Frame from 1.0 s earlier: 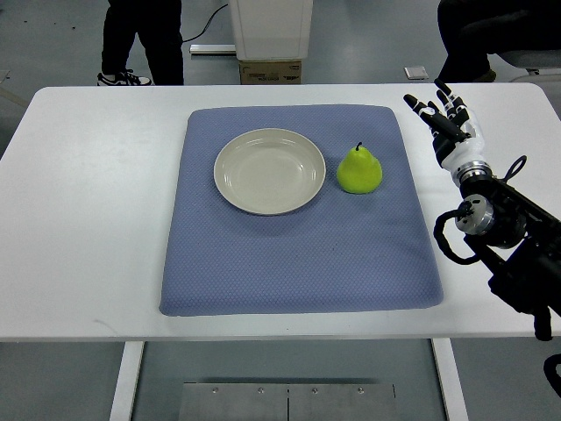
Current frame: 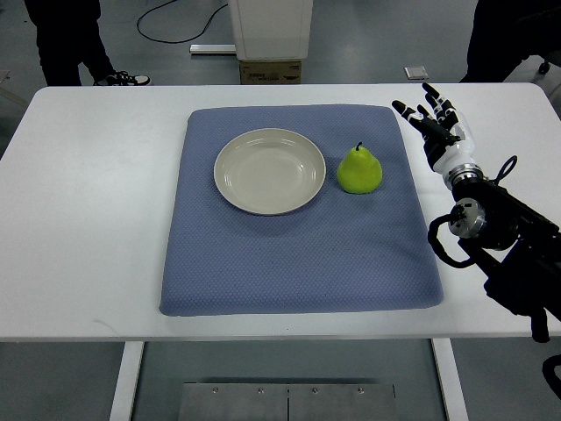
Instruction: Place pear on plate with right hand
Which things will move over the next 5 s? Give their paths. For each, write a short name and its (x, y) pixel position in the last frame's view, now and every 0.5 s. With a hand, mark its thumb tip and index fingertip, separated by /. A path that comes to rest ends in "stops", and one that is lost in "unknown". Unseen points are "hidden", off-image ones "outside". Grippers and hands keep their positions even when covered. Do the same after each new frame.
green pear: (359, 171) (359, 171) (359, 171) (359, 171) (359, 171) (359, 171) (359, 171) (359, 171) (359, 171) (355, 174) (345, 164)
right robot hand: (394, 103)/(423, 84) (398, 96)/(429, 76) (401, 82)/(432, 61) (385, 97)/(415, 68) (369, 112)/(397, 75) (354, 130)/(380, 87) (351, 152)/(375, 107) (352, 172)/(373, 128) (347, 179)/(368, 135) (346, 175)/(358, 142) (336, 164)/(348, 130)

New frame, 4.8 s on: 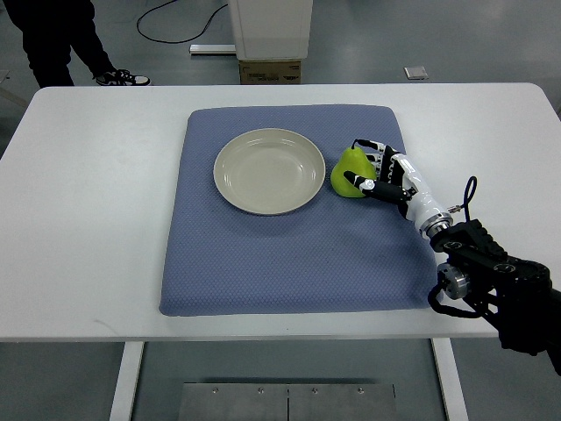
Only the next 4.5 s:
green pear: (353, 174) (332, 149) (314, 142) (296, 135) (287, 149) (292, 169) (292, 179) (292, 183) stops
right robot hand: (345, 174)/(356, 140) (323, 150)/(335, 115) (305, 143)/(316, 106) (287, 136)/(298, 98) (278, 150)/(288, 112) (283, 171)/(291, 133) (287, 173)/(301, 127) (287, 174)/(302, 124) (313, 171)/(327, 120) (351, 142)/(374, 97)

